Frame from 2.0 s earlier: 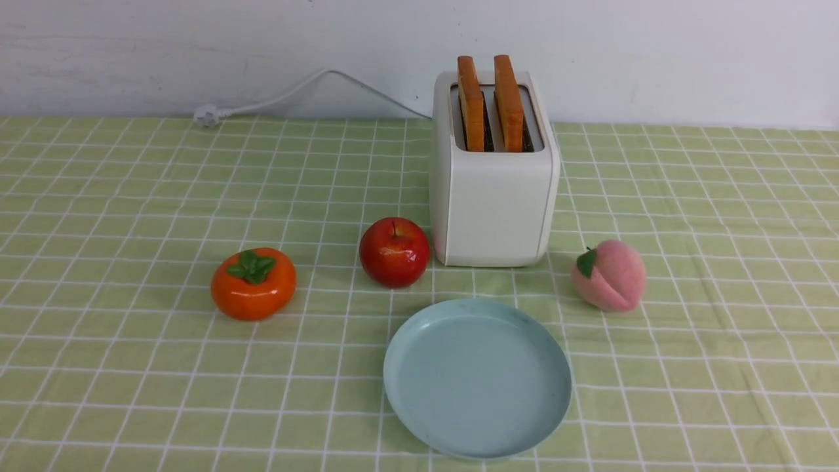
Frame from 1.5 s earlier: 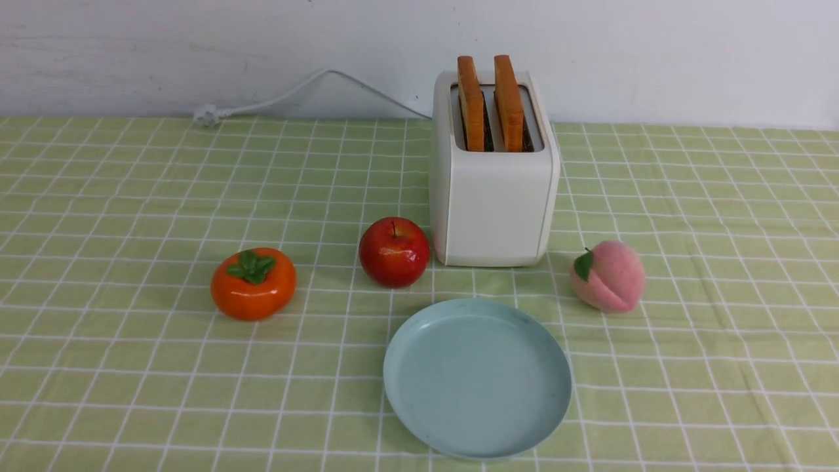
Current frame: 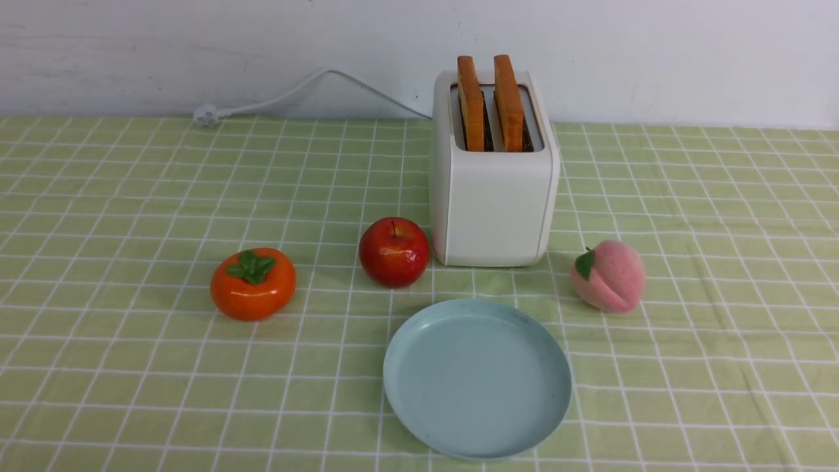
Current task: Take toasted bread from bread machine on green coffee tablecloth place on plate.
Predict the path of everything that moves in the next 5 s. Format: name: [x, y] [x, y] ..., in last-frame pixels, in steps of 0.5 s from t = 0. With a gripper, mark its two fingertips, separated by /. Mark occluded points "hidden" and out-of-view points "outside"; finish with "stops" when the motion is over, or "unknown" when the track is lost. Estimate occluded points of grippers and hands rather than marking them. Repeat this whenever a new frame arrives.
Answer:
toasted bread slice: [471, 113] [471, 113] [471, 113] [471, 113] [471, 113] [473, 110] [464, 71] [449, 239] [498, 319] [529, 347] [506, 334]
robot's left gripper: outside outside [343, 181]/[345, 181] [441, 123]/[487, 126] [462, 114]/[505, 119] [470, 112]/[490, 114] [457, 54]/[467, 54] [413, 97]/[426, 101] [520, 332]/[531, 337] [537, 325]/[549, 328] [480, 334]/[536, 352]

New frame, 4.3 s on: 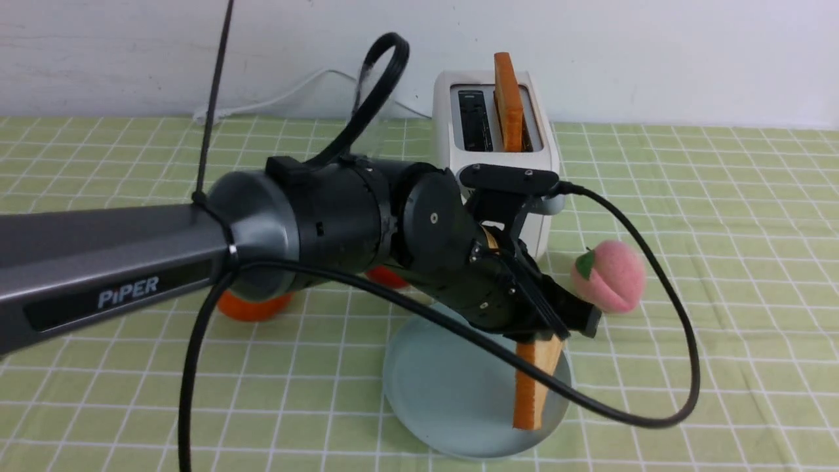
toasted bread slice: [537, 354] [516, 337] [492, 340] [473, 356] stops
toasted bread slice: [509, 111] [509, 111] [509, 111] [509, 111] [509, 111] [509, 111] [509, 111] [537, 79] [574, 39] [508, 196] [453, 344]
robot's left gripper: [537, 326]/[548, 329] [503, 340]/[545, 355] [446, 324]/[503, 345] [424, 317]/[433, 320] [269, 343]/[269, 343] outside [113, 461]/[113, 461] stops
robot's right gripper: outside outside outside outside [726, 392]/[728, 392] [547, 137]/[559, 134] [484, 110]/[528, 102] [502, 106]/[513, 103] outside [520, 278]/[530, 278] [460, 313]/[474, 317]

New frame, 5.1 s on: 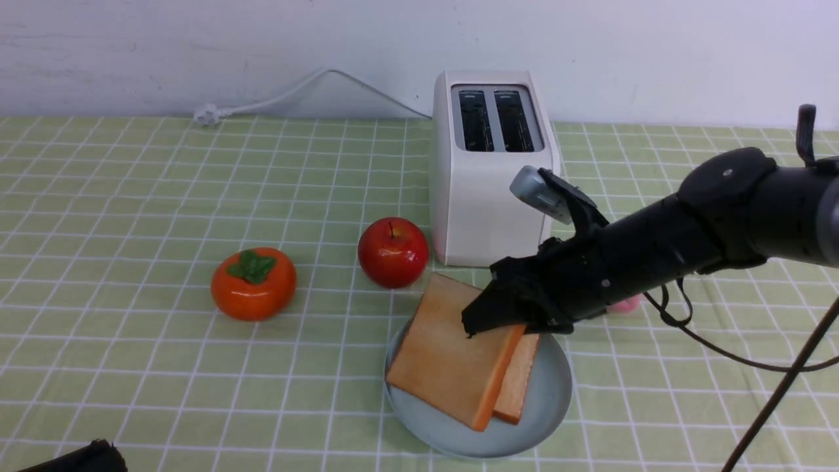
toasted bread slice: [456, 351] [468, 374] stops
robot's left gripper: [113, 461]/[115, 463] [112, 461]/[115, 464] [112, 460]/[116, 464] [112, 461]/[117, 466] [112, 461]/[118, 468] [112, 462]/[118, 468] [112, 461]/[119, 468] [65, 450]/[73, 454] outside stops
robot's right gripper: [463, 321]/[486, 327] [625, 227]/[658, 227] outside outside outside outside stops

